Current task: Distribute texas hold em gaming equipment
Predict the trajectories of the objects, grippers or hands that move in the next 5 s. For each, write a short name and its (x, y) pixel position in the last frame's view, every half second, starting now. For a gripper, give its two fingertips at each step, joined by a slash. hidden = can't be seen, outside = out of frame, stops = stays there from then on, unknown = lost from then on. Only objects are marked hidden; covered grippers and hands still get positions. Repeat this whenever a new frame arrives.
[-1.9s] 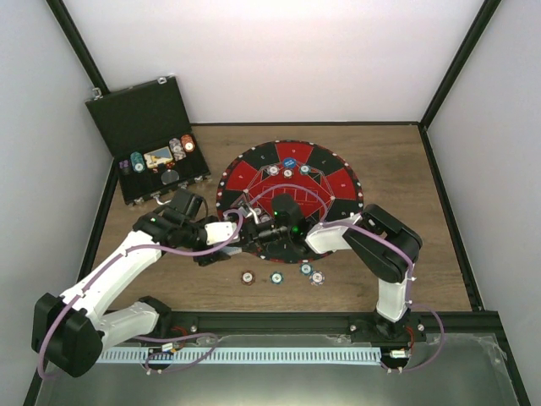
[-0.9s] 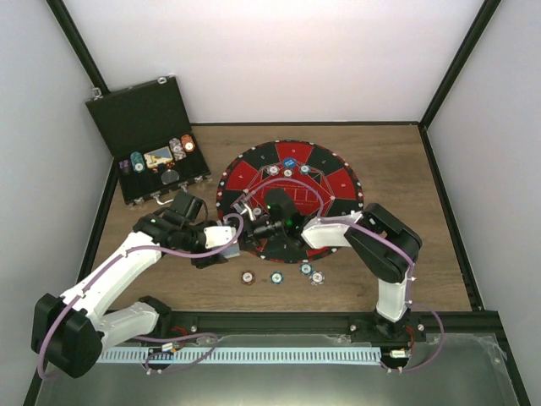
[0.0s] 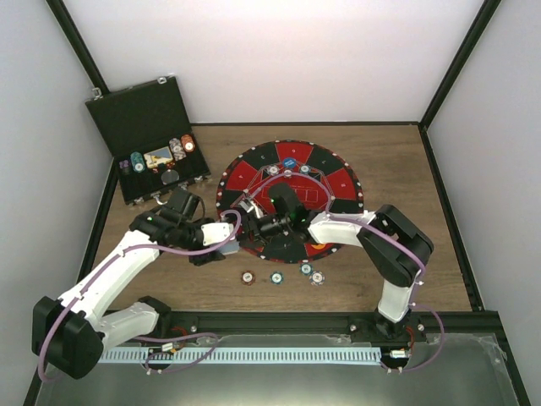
blue-backed playing card: (226, 240) (226, 239) (227, 238) (226, 237) (227, 237) (229, 236) (234, 235) (239, 232) (250, 220) (249, 192) (231, 197)
robot's right gripper: (225, 238)/(232, 243) (224, 241)/(232, 245) (231, 239)/(237, 243) (233, 235)/(240, 239) (218, 241)/(227, 245) (228, 238)/(235, 241) (233, 234)/(240, 237) (242, 236)/(246, 238) (258, 223)/(258, 223) (257, 193)/(257, 193) (234, 196)/(236, 197)

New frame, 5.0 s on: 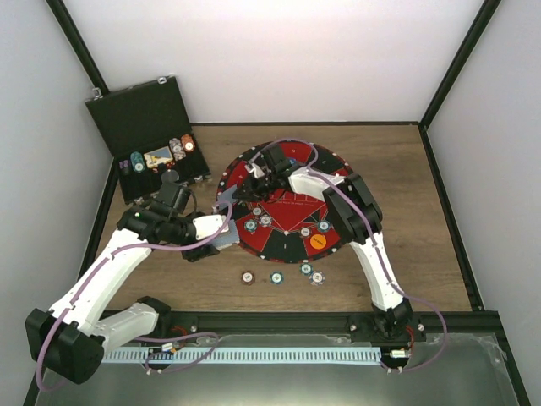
blue-backed playing card: (224, 233) (225, 232) (227, 230) (227, 230) (228, 230) (234, 229) (244, 225) (265, 205) (275, 169) (278, 158) (281, 160)
robot's right gripper: (234, 197)/(236, 198) (244, 183)/(256, 186) (249, 211)/(262, 218) (229, 226)/(241, 231) (222, 230)/(232, 235) (231, 227)/(235, 230) (238, 226)/(241, 227) (261, 209)/(261, 209) (280, 154)/(280, 154) (285, 154)/(288, 156) (295, 139)/(307, 144)

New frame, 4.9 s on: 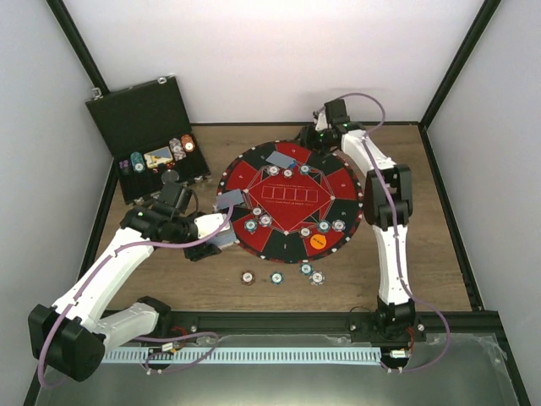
blue-backed playing card: (221, 233) (221, 233) (222, 233) (222, 233) (223, 233) (227, 233) (234, 233) (241, 230) (295, 220) (306, 239) (309, 250)
robot's right gripper: (294, 142)/(305, 147) (260, 184)/(276, 190) (229, 225)/(241, 229) (220, 233)/(229, 236) (214, 234)/(222, 238) (222, 232)/(230, 236) (231, 229)/(237, 232) (248, 222)/(248, 222) (304, 214)/(304, 214) (314, 238)/(314, 238) (318, 231)/(330, 238)

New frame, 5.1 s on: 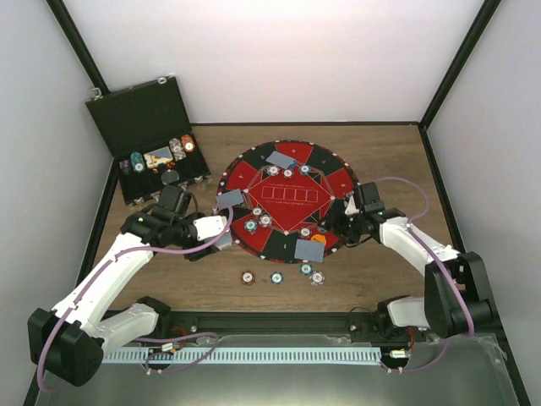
blue-backed playing card: (218, 234) (219, 234) (219, 233) (220, 233) (226, 235) (234, 235) (242, 232) (252, 220) (238, 202) (230, 200) (228, 200)
robot's right gripper: (318, 224)/(331, 232) (254, 228)/(268, 235) (230, 237)/(242, 243) (213, 238)/(224, 244) (221, 236)/(228, 241) (229, 235)/(235, 239) (237, 233)/(238, 233) (255, 220)/(255, 220) (236, 197)/(236, 197) (234, 197)/(239, 199) (243, 192)/(249, 195)

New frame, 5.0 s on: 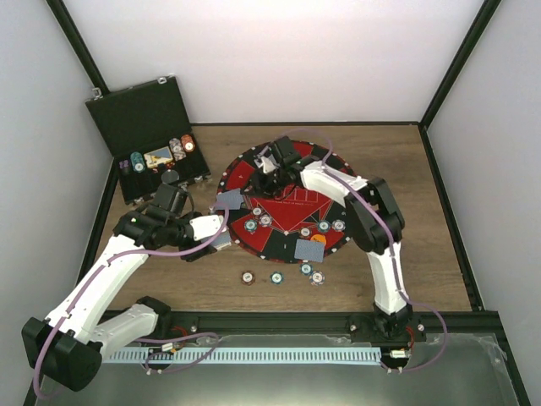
blue-backed playing card: (216, 233) (217, 233) (218, 233) (219, 233) (232, 229) (245, 219) (269, 176) (275, 164) (269, 163) stops
robot's right gripper: (242, 193)/(248, 195) (243, 215)/(252, 220) (222, 230)/(232, 234) (211, 236)/(219, 240) (228, 229)/(233, 232) (241, 219)/(241, 219) (272, 177)/(272, 177) (283, 161)/(284, 162) (290, 154)/(297, 159) (256, 194)/(271, 200) (238, 225)/(249, 231)

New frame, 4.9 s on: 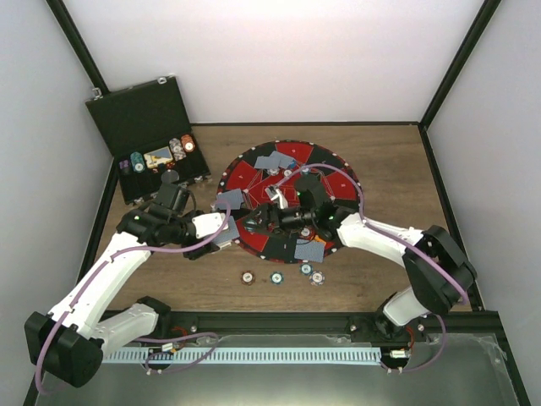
blue-backed playing card: (223, 231) (223, 231) (230, 231) (236, 231) (247, 230) (289, 226) (311, 242) (309, 248) stops
robot's right gripper: (241, 224)/(253, 230) (226, 231)/(236, 237) (219, 234)/(228, 239) (231, 231)/(236, 234) (249, 230)/(249, 230) (298, 226)/(298, 226) (313, 240)/(317, 242) (317, 222)/(331, 228) (238, 232)/(252, 238) (213, 236)/(225, 241) (215, 235)/(224, 240)

